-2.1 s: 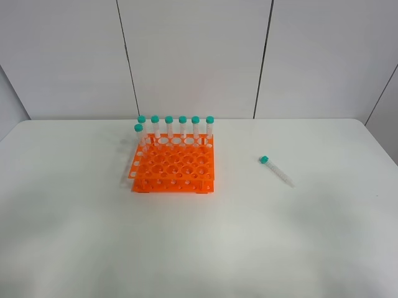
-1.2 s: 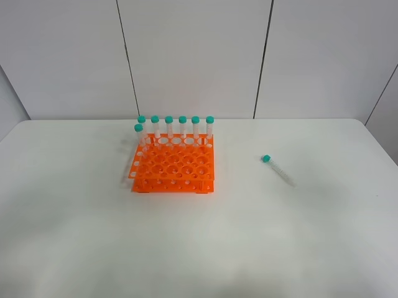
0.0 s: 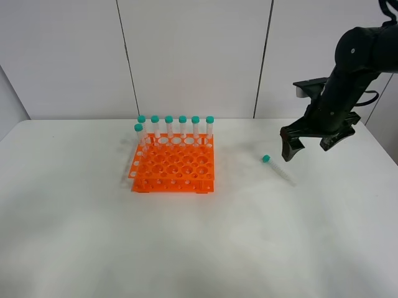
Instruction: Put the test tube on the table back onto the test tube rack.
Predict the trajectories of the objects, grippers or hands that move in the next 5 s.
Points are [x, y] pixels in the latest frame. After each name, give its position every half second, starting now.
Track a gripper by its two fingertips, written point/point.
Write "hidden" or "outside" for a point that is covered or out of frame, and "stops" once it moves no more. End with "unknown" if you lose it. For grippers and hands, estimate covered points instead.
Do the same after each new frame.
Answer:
clear test tube with teal cap: [279, 171] [277, 171] [277, 171] [277, 171] [277, 171] [277, 171] [279, 170] [279, 155] [264, 130] [240, 134] [223, 146]
right gripper: [287, 161]/[325, 150] [280, 172]/[314, 165] [272, 180]/[304, 173] [274, 183]/[299, 178] [278, 182]/[296, 179] [280, 182]/[294, 179] [283, 181]/[293, 179] [284, 168]/[290, 166] [272, 144]/[278, 142] [251, 148]/[256, 145] [235, 159]/[240, 156]

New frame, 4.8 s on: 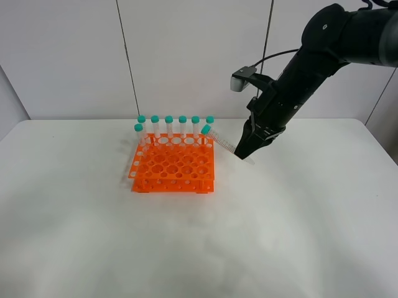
clear test tube with teal cap: [227, 145] [217, 147] [214, 147] [198, 153] [194, 151] [194, 150] [195, 151] stops
left gripper: outside outside [22, 129]/[6, 154] [113, 117]/[87, 138] [159, 124]/[136, 147] [181, 125]/[158, 147] [187, 118]/[164, 139] [189, 118]/[170, 136] [189, 122]/[174, 136] [188, 127]/[178, 136] [188, 129]/[180, 135]
right gripper: [239, 158]/[244, 155] [229, 160]/[234, 157] [226, 160]/[231, 157] [211, 166]/[216, 163] stops

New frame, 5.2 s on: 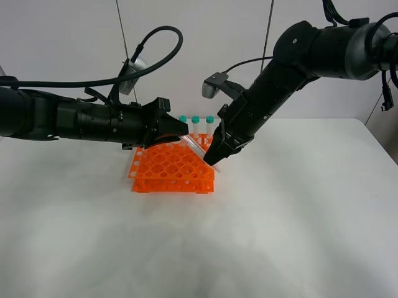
clear test tube with teal cap: [197, 148] [196, 148] [196, 147] [196, 147] [196, 148] [197, 148] [197, 148] [197, 149] [192, 145] [173, 131] [154, 118]
left gripper: [188, 129]/[180, 135] [188, 129]/[180, 135] [188, 129]/[180, 135] [188, 129]/[180, 135] [188, 129]/[180, 135] [188, 129]/[180, 135] [188, 129]/[181, 136] [189, 130]/[181, 136] [184, 127]/[177, 131] [168, 115]/[163, 115] [151, 103]/[149, 99]
right gripper: [209, 165]/[214, 161] [242, 157]/[261, 154] [275, 150]/[308, 148] [308, 143]/[355, 141] [345, 169]/[388, 166] [385, 229]/[397, 227] outside outside outside outside outside

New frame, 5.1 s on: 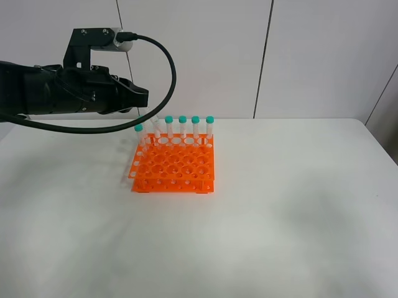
clear test tube with teal cap: [149, 114] [138, 119] [139, 115] [143, 113] [148, 121] [152, 128] [153, 130] [147, 124] [150, 123] [153, 128] [154, 135]
left gripper: [147, 101]/[146, 95] [143, 106]/[138, 101] [147, 109]/[140, 103] [155, 112]/[147, 106] [162, 121]/[154, 115] [167, 129]/[160, 124] [168, 131]/[160, 125] [161, 125]/[154, 120] [165, 124]/[157, 118] [169, 128]/[161, 123] [170, 136]/[162, 130]

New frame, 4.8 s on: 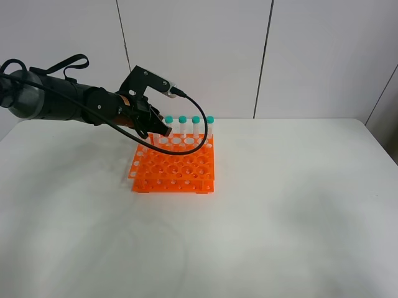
clear test tube with teal cap: [154, 132] [155, 139] [155, 141] [155, 143] [155, 143] [155, 142] [153, 141] stops
left gripper: [170, 132]/[162, 127] [170, 141]/[162, 135] [170, 142]/[162, 136] [172, 143]/[164, 137] [172, 143]/[164, 137] [171, 142]/[163, 136] [169, 140]/[161, 134] [167, 140]/[159, 134] stops

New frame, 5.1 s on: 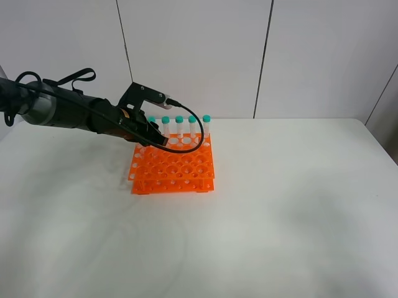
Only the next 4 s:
left gripper: [166, 142]/[157, 131] [162, 127]/[153, 113] [129, 129]/[112, 120] [96, 130]/[71, 128] [75, 147]/[38, 145] [39, 187]/[8, 186] outside outside outside

